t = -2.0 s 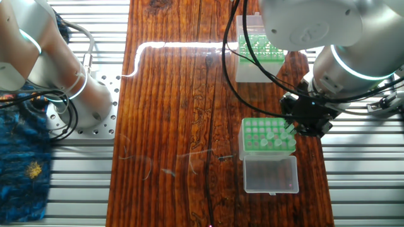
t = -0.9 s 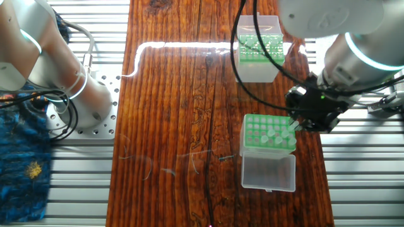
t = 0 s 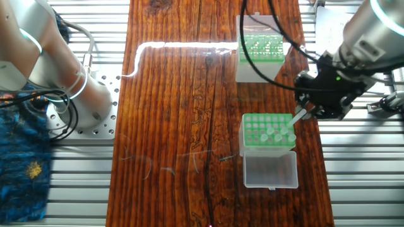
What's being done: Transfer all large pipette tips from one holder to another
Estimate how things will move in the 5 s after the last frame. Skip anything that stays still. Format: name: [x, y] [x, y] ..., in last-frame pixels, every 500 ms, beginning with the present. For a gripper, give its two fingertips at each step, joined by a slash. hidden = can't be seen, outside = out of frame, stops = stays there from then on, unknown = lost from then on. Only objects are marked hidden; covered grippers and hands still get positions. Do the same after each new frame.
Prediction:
translucent pipette tip: [295, 119] [297, 116] [298, 110] [299, 102] [300, 81] [301, 63] [298, 53] [295, 43] [293, 36] [292, 33] [288, 30]
gripper: [299, 112]/[302, 115] [303, 105]/[306, 108] [303, 100]/[306, 103] [305, 89]/[308, 92] [308, 69]/[311, 72] [309, 41]/[312, 44] [304, 25]/[307, 28] [298, 20]/[301, 23] [297, 19]/[299, 22] [295, 16]/[297, 19] [292, 16]/[294, 19]

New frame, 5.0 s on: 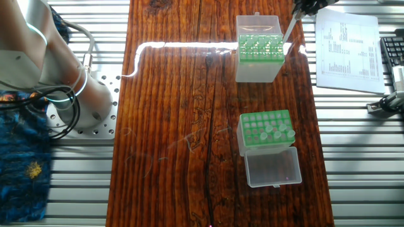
translucent pipette tip: [288, 30] [286, 33] [282, 41] [277, 45] stops
gripper: [292, 17]/[294, 19] [289, 19]/[292, 22] [287, 20]/[292, 25] [282, 34]/[287, 39] [284, 71]/[289, 77] [278, 99]/[283, 105] [273, 102]/[277, 109] [273, 102]/[276, 109] [272, 101]/[275, 108] [271, 104]/[273, 111] [263, 109]/[264, 116]

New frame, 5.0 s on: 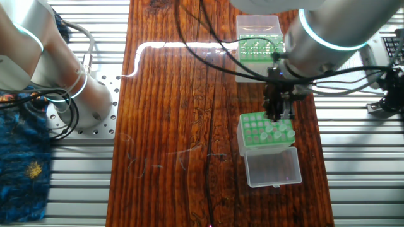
gripper: [266, 107]/[267, 115] [261, 114]/[262, 121] [259, 122]/[260, 129] [258, 126]/[260, 133] [258, 130]/[260, 137] [259, 134]/[261, 141] [258, 133]/[260, 140] [260, 133]/[262, 140] [260, 133]/[263, 140] [261, 135]/[262, 138] [261, 132]/[262, 135]

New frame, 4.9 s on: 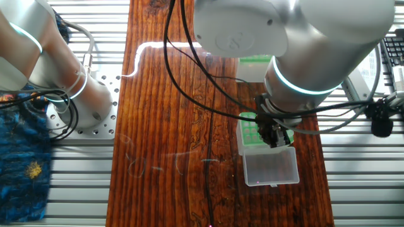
clear tip box with green rack: [268, 148] [264, 147] [265, 147] [263, 146] [260, 144] stops
translucent pipette tip: hidden [260, 136] [262, 133] [262, 126] [261, 115] [262, 104] [264, 86] [273, 79] [281, 69] [286, 56] [289, 42]
gripper: [261, 132]/[262, 135] [259, 129]/[261, 132] [265, 125]/[267, 128] [270, 115]/[271, 119] [269, 100]/[271, 104] [265, 84]/[267, 87] [270, 66]/[272, 69] [277, 56]/[280, 59] [284, 46]/[287, 50] [289, 33]/[292, 36] [288, 18]/[291, 21]

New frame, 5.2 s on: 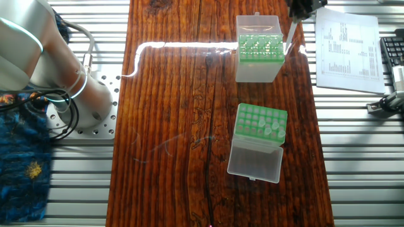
translucent pipette tip: [290, 37] [287, 36] [284, 35] [280, 34] [280, 34] [280, 34] [279, 34] [278, 35] [276, 35] [275, 37] [272, 41]
gripper: [293, 16]/[295, 19] [290, 14]/[292, 17] [284, 16]/[285, 19] [282, 17]/[284, 20] [282, 18]/[284, 21] [282, 17]/[284, 20] [281, 17]/[283, 20] [280, 18]/[282, 21] [279, 19]/[280, 22] stops

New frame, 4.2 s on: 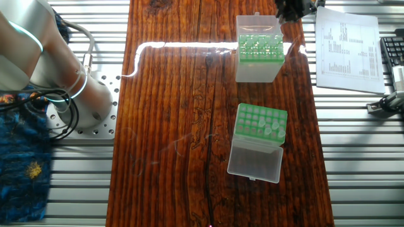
translucent pipette tip: [276, 35] [274, 39] [271, 42] [270, 45] [270, 45] [270, 45] [270, 45] [270, 45] [270, 45] [270, 45] hidden
gripper: [279, 19]/[281, 22] [278, 19]/[280, 23] [277, 23]/[279, 26] [276, 22]/[279, 28] [272, 32]/[276, 38] [276, 61]/[282, 67] [282, 90]/[287, 95] [279, 103]/[285, 109] [276, 113]/[281, 119] [273, 122]/[278, 128] [274, 122]/[278, 128]

